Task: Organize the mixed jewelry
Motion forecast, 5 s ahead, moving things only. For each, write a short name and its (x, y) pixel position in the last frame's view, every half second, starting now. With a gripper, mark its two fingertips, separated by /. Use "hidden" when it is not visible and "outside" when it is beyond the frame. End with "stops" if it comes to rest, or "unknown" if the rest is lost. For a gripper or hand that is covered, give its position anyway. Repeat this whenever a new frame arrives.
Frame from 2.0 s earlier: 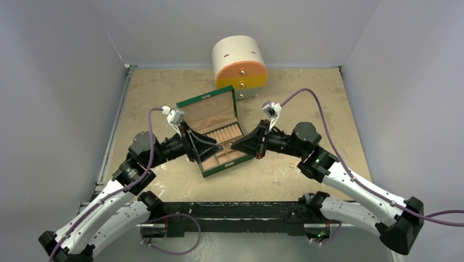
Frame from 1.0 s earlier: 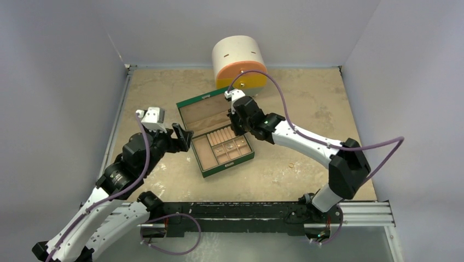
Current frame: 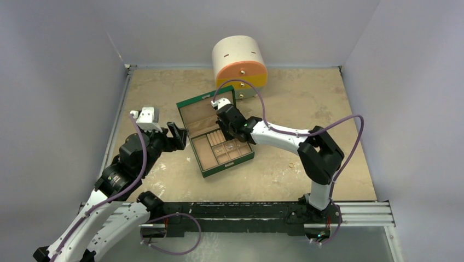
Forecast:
robot's right gripper: (227, 132)/(227, 132) (226, 133)/(226, 133) (223, 134)/(229, 131) (238, 131)/(246, 128) (276, 151)/(284, 152) (287, 159)/(293, 162) (290, 160)/(295, 163) (291, 164)/(295, 168) (292, 164)/(295, 167) (292, 165)/(295, 167) (290, 163)/(292, 165)

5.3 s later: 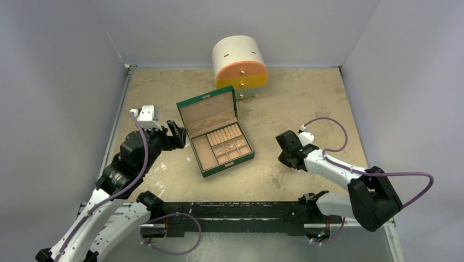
robot's right gripper: (283, 159)/(284, 160) (267, 160)/(268, 160) (262, 164)/(262, 164) (261, 158)/(267, 158) (260, 166)/(266, 169) (262, 168)/(267, 171) (260, 166)/(264, 169) stops

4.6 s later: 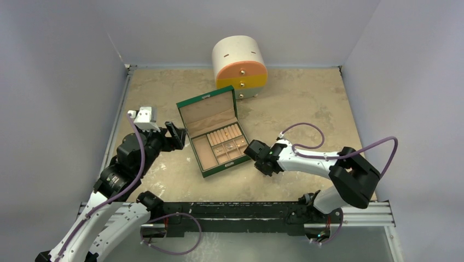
small gold ring: hidden hidden hidden hidden hidden hidden (221, 142) (221, 142) (222, 145) (223, 149) (223, 151)
robot's left gripper: (167, 128)/(186, 129) (168, 128)/(186, 129) (178, 130)/(195, 131) (201, 137)/(213, 137) (215, 142)/(222, 142) (219, 142)/(222, 142) (220, 141)/(222, 141) (221, 142)/(221, 142) (222, 144)/(222, 144) (222, 147)/(222, 147) (222, 149)/(222, 150)
robot's right gripper: (262, 167)/(263, 167) (263, 167)/(263, 167) (261, 156)/(261, 156) (244, 136)/(244, 136) (229, 138)/(229, 138) (225, 139)/(225, 139) (223, 141)/(223, 141) (223, 141)/(223, 141) (224, 146)/(227, 142) (232, 152)/(235, 146) (227, 157)/(227, 150)

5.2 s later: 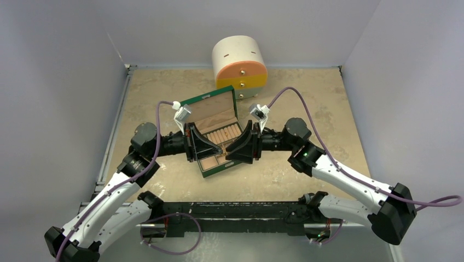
small gold ring: (223, 152) (223, 152) (223, 152) (223, 152) (223, 152) (224, 148) (224, 143) hidden hidden hidden hidden
robot's left gripper: (222, 150)/(222, 150) (222, 150)/(222, 150) (222, 151)/(222, 151) (222, 151)/(222, 151) (222, 150)/(222, 150) (220, 146)/(222, 150) (208, 138)/(216, 145) (185, 132)/(198, 137) (177, 130)/(191, 134) stops
robot's right gripper: (226, 156)/(226, 149) (225, 154)/(225, 148) (225, 152)/(224, 148) (224, 152)/(224, 148) (224, 150)/(224, 149) (224, 149)/(224, 149) (230, 132)/(230, 132) (240, 129)/(240, 129) (236, 128)/(236, 128) stops

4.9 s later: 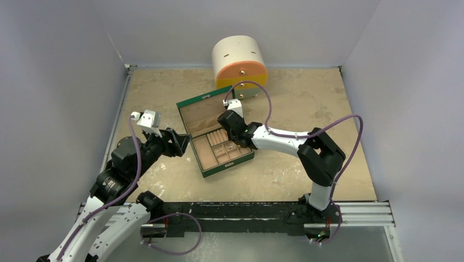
green jewelry box: (215, 132) (215, 132) (215, 132) (215, 132) (215, 132) (215, 132) (215, 132) (216, 132) (218, 137) (221, 145) (221, 146)
robot's left gripper: (176, 131)/(190, 135) (176, 131)/(191, 134) (176, 130)/(191, 133) (172, 128)/(187, 128) (167, 96)/(185, 94) (170, 83)/(186, 81) (182, 95)/(195, 94) (191, 96)/(202, 94) (197, 107)/(205, 106) (210, 117)/(216, 117) (201, 124)/(209, 125)
robot's right gripper: (235, 131)/(235, 131) (233, 131)/(234, 131) (231, 127)/(234, 126) (247, 132)/(251, 131) (259, 148)/(263, 147) (261, 154)/(265, 153) (260, 157)/(264, 157) (260, 160)/(264, 159) (259, 162)/(262, 161) (261, 162)/(264, 161) (259, 150)/(260, 149)

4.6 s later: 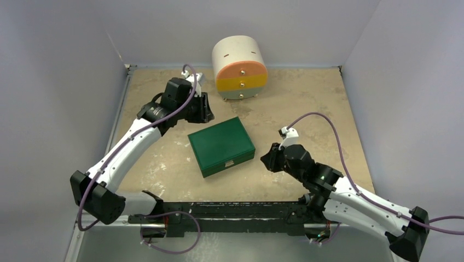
green jewelry box: (221, 146) (221, 146) (221, 146) (221, 146) (221, 146) (221, 146) (221, 146) (221, 146) (223, 146) (235, 141) (245, 135)
robot's left gripper: (208, 117)/(214, 117) (198, 124)/(207, 125) (178, 121)/(191, 122) (173, 125)/(189, 126) (169, 125)/(187, 126) (168, 125)/(186, 125) (171, 130)/(188, 128) (181, 148)/(196, 143) (193, 152)/(207, 146) (208, 145)/(220, 139) (218, 133)/(230, 128)
robot's right gripper: (261, 158)/(264, 157) (255, 148)/(256, 147) (233, 149)/(233, 149) (224, 154)/(224, 154) (226, 156)/(226, 156) (226, 157)/(226, 157) (229, 154)/(229, 154) (234, 151)/(247, 146) (234, 156)/(254, 149) (239, 157)/(259, 151) (246, 158)/(267, 152)

